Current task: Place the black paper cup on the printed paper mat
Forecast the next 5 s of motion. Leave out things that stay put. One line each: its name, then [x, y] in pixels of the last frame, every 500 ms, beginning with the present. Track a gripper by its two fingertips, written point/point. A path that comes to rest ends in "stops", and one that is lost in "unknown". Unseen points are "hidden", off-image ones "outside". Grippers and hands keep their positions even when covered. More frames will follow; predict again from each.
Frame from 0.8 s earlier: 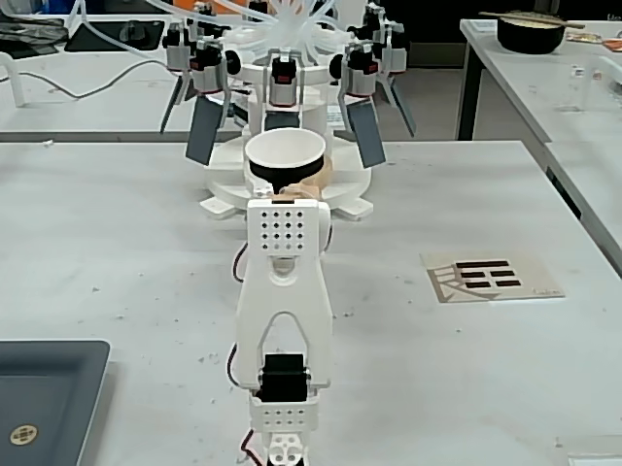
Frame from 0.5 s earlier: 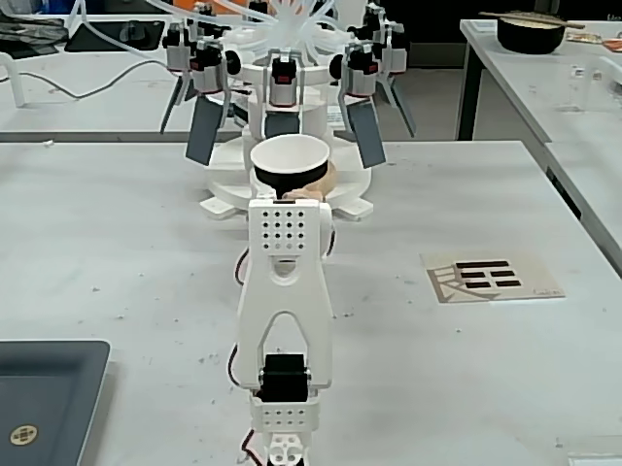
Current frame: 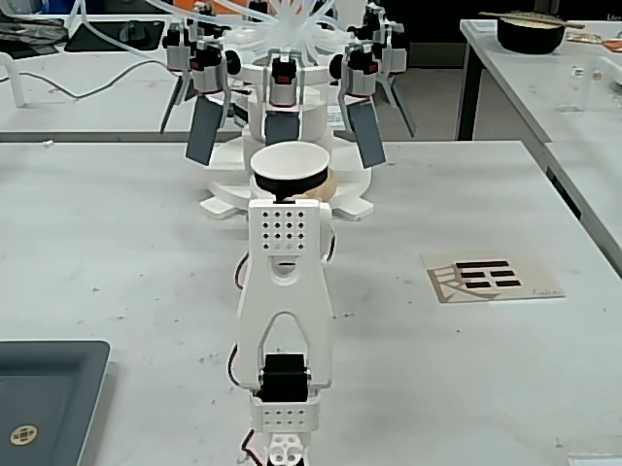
black paper cup: [290, 194] [292, 193] [292, 209] [310, 224] [338, 237] [396, 241] [431, 231] [466, 222] [495, 217] [494, 226] [493, 232]
gripper: [301, 182]/[294, 182] [302, 182]/[295, 182] [302, 196]/[294, 196] [303, 209]/[296, 209] [345, 224]/[338, 224] [403, 229]/[396, 228] [452, 214]/[445, 212] [487, 204]/[480, 202] [503, 200]/[497, 199] [502, 219]/[496, 217] [507, 220]/[485, 212]

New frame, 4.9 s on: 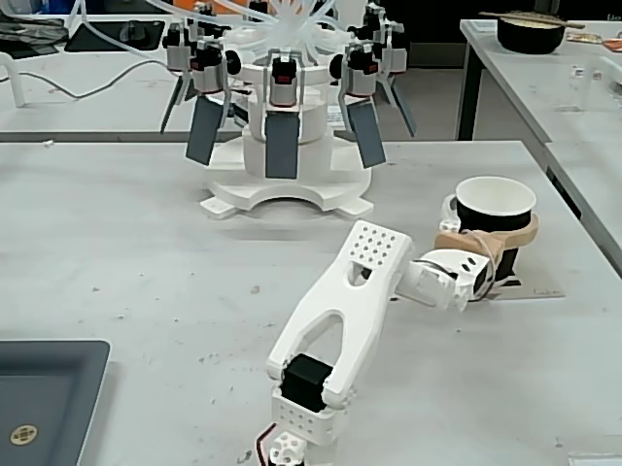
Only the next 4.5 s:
gripper: [503, 219]/[486, 213] [511, 245]/[471, 228] [496, 240]/[445, 218] [457, 223]/[407, 204] [370, 189]/[330, 180] [313, 179]/[286, 176] [298, 176]/[271, 176] [297, 173]/[278, 173] [297, 172]/[287, 172] [296, 175]/[292, 175]

